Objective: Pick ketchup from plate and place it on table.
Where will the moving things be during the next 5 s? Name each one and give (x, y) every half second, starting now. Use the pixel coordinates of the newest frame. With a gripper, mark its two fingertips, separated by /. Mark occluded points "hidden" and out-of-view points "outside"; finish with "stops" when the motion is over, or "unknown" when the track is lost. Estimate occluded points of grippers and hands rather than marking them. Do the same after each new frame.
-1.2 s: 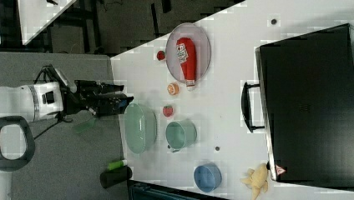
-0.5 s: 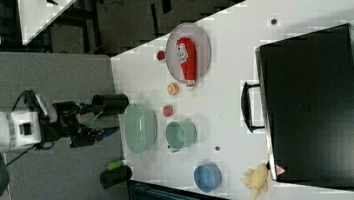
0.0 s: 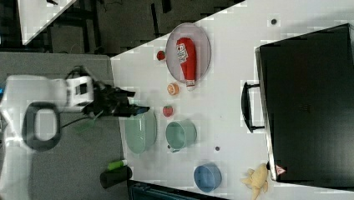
red ketchup bottle: (187, 61) (187, 61) (187, 61) (187, 61) (187, 61) (185, 60) (174, 59) (163, 57) (158, 62) (166, 80) (174, 97)
black robot gripper: (136, 93)/(149, 109) (155, 87)/(166, 97) (175, 80)/(183, 86) (185, 73)/(190, 77) (188, 66)/(192, 69) (188, 61)/(192, 63) (177, 61)/(181, 63) (166, 61)/(171, 63) (161, 66)/(166, 69) (168, 84)/(173, 88) (175, 102)/(180, 107)

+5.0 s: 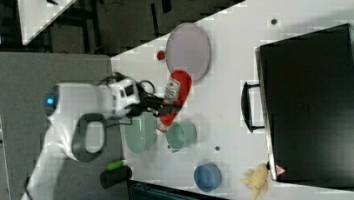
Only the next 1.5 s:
red ketchup bottle: (174, 99) (190, 105) (206, 112) (220, 117)
black robot gripper: (175, 103)/(180, 109) (183, 108)/(191, 116) (190, 112)/(202, 122) (196, 116)/(212, 128)

